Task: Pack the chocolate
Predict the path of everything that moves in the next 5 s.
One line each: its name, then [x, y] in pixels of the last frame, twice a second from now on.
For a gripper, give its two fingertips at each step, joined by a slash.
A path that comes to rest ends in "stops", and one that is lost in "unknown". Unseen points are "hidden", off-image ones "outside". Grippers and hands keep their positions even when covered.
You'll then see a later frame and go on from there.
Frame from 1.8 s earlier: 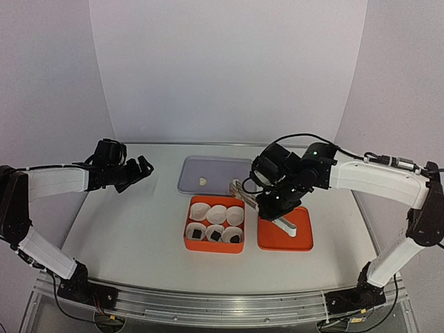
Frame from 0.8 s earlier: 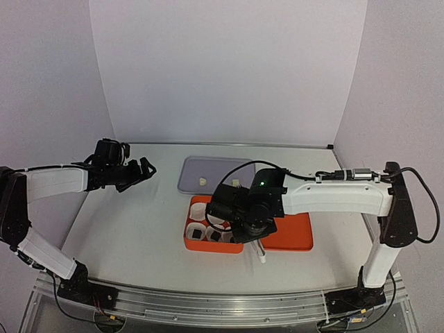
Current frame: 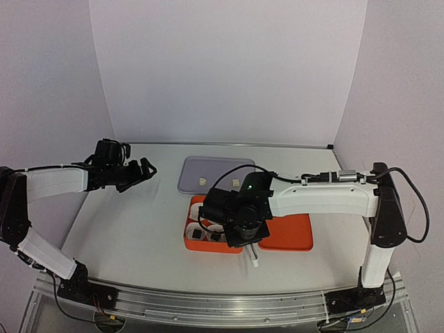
white-handled metal tongs: [243, 236] [244, 238] [244, 239] [244, 240] [243, 240] [243, 239] [244, 236] [249, 220] [262, 188] [253, 188] [249, 188]
robot's right gripper: [240, 239]/[247, 237] [240, 241]/[248, 239] [241, 243]/[249, 241] [241, 244]/[248, 242] [241, 245]/[248, 243] [239, 244]/[249, 242] [240, 242]/[250, 239] [240, 227]/[251, 224] [259, 194]/[269, 192] [247, 192]/[258, 190] [246, 193]/[257, 191]

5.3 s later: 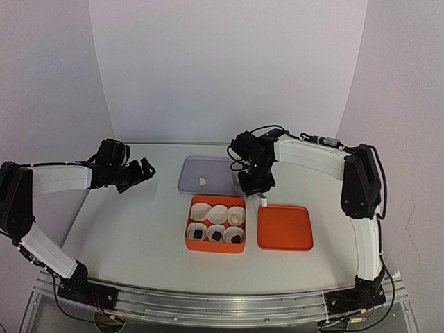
white-handled metal tongs: [249, 190] [249, 188] [249, 184] [242, 205] [243, 210] [247, 212] stops
square white chocolate: [237, 182] [235, 179] [229, 173] [211, 198] [210, 205] [214, 208] [214, 210] [216, 211] [217, 215] [218, 218] [219, 219]
robot's right gripper: [247, 195]/[256, 193] [249, 194]/[255, 192] [253, 183]/[259, 182] [242, 211]/[247, 208] [244, 214]/[249, 210] [248, 219]/[252, 214] stops

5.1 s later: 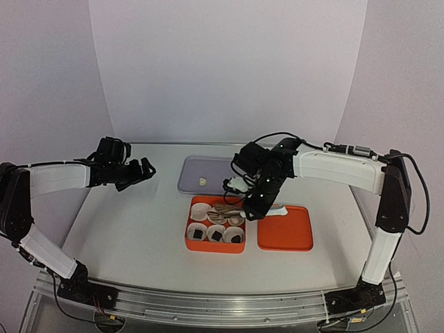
white-handled metal tongs: [245, 212] [241, 193] [236, 173] [232, 176] [229, 178] [227, 180] [227, 181] [228, 181] [230, 177] [232, 178] [232, 194]
heart-shaped white chocolate: [203, 182] [203, 182] [203, 182] [203, 182] [203, 182] [203, 182] [203, 181] [204, 179] [205, 174] [202, 174] [195, 190]
robot's right gripper: [249, 218]/[254, 210] [249, 211]/[254, 203] [239, 180]/[245, 173] [235, 183]/[241, 177] [231, 184]/[237, 178] [231, 187]/[237, 180] [231, 187]/[237, 181] [233, 186]/[237, 181] [233, 184]/[237, 179] [238, 177]/[242, 173] [235, 203]/[238, 197]

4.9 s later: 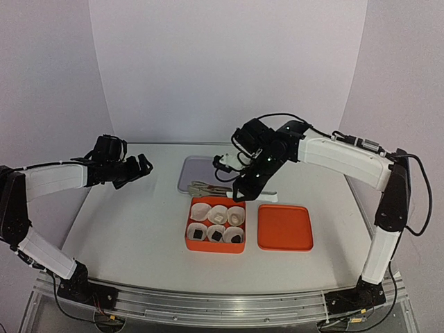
white-handled metal tongs: [232, 193] [234, 199] [234, 205] [232, 205] [232, 206] [231, 207] [230, 207] [230, 206] [230, 204] [237, 196] [286, 149]
heart-shaped white chocolate: [195, 189] [198, 198] [201, 204] [201, 205] [201, 206] [200, 208] [200, 208] [200, 211] stops
robot's right gripper: [236, 199]/[240, 193] [238, 206]/[241, 200] [237, 211]/[241, 205] [235, 211]/[239, 206] [235, 212]/[238, 207] [234, 213]/[238, 208] [234, 213]/[238, 208] [233, 213]/[237, 206] [233, 212]/[238, 204] [242, 203]/[246, 195] [284, 156]/[293, 152]

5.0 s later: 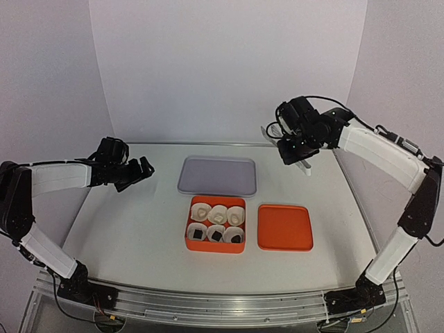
white-handled metal tongs: [286, 149] [296, 158] [288, 171] [287, 170] [287, 170] [287, 170] [287, 170] [287, 170] [287, 170] [287, 170] hidden
orange lid: [285, 227] [285, 227] [285, 227] [285, 227] [285, 227] [285, 227] [285, 227] [286, 225] [290, 216] [290, 189] [265, 176]
robot's left gripper: [132, 181]/[153, 170] [131, 182]/[152, 170] [128, 183]/[150, 172] [126, 179]/[148, 167] [126, 176]/[148, 165] [127, 177]/[148, 167] [126, 177]/[147, 166] [125, 182]/[147, 171] [129, 180]/[150, 170] [174, 161]/[187, 153] [222, 171]/[234, 164]
robot's right gripper: [284, 156]/[293, 152] [293, 167]/[301, 167] [284, 174]/[293, 175] [280, 174]/[300, 176] [305, 189]/[326, 193] [304, 219]/[320, 220] [307, 226]/[315, 226] [310, 225]/[310, 225] [320, 208]/[320, 208] [321, 185]/[321, 186] [293, 175]/[293, 175]

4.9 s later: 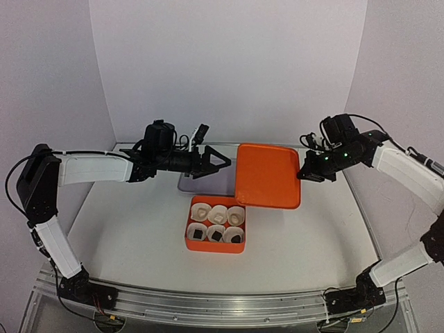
orange lid: [268, 176] [256, 177] [248, 178] [246, 179] [240, 179] [237, 179] [235, 179] [234, 167] [263, 169] [241, 180] [209, 195]
robot's left gripper: [218, 169]/[229, 163] [229, 176]/[236, 171] [233, 174]/[234, 172] [231, 175]/[232, 173] [225, 173]/[226, 171] [221, 179]/[222, 177] [220, 180]/[222, 178] [213, 176]/[228, 149] [182, 128]/[201, 110] [148, 161]/[165, 147] [153, 182]/[164, 166]
robot's right gripper: [298, 176]/[298, 176] [280, 172]/[281, 172] [276, 174]/[277, 174] [270, 171]/[285, 169] [253, 206]/[258, 175] [235, 205]/[237, 179] [235, 191]/[236, 186] [237, 180]/[238, 178] [263, 171]/[265, 170] [253, 167]/[254, 168] [215, 191]/[216, 192]

